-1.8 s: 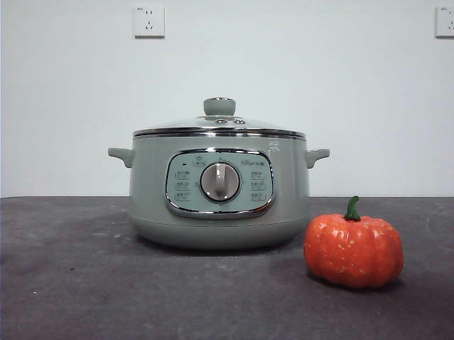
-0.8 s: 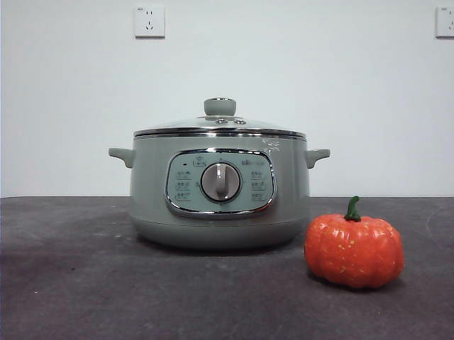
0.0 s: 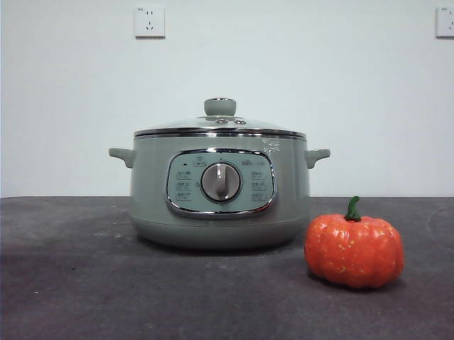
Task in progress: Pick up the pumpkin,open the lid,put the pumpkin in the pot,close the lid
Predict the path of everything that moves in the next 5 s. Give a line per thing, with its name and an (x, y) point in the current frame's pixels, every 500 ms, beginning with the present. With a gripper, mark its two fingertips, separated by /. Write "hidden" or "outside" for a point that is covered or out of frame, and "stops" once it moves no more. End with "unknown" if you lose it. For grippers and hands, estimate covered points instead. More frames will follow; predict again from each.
orange toy pumpkin: (353, 249) (353, 249) (353, 249) (353, 249) (353, 249) (355, 249) (375, 86) hidden hidden hidden hidden
left gripper: outside outside outside outside outside outside (46, 18)/(89, 0) (124, 31)/(166, 1) (190, 86)/(232, 62) (203, 113)/(246, 99) (206, 116)/(242, 108)
right gripper: outside outside (405, 15)/(453, 46) (351, 116)/(410, 144) (318, 216)/(385, 219) (320, 248)/(385, 239) (340, 72)/(411, 88) outside outside outside outside

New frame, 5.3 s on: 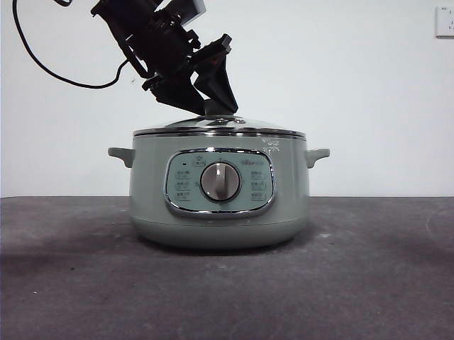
orange toy pumpkin: hidden hidden (343, 13) (239, 88) (221, 160) hidden hidden hidden hidden hidden hidden
glass pot lid with green knob: (220, 123) (211, 102) (175, 18) hidden hidden hidden hidden (192, 38) (216, 92) (218, 110) (222, 120)
left gripper: (209, 115)/(236, 110) (200, 92)/(227, 88) (167, 0)/(194, 0) outside outside outside outside (185, 15)/(214, 6) (208, 73)/(235, 68) (209, 95)/(236, 91) (211, 113)/(237, 108)
right gripper: outside outside outside (216, 78)/(264, 96) (200, 166)/(250, 170) (201, 177)/(254, 179) outside outside outside outside outside

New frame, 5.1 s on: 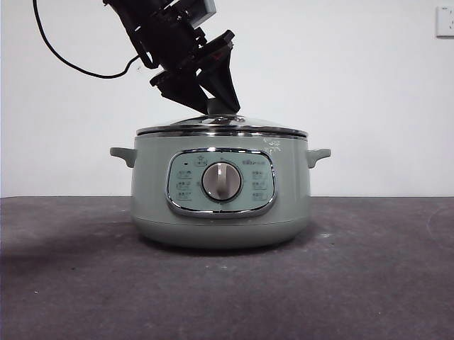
left gripper: (211, 115)/(238, 110) (210, 116)/(237, 111) (202, 113)/(239, 103) outside outside outside outside outside outside outside outside

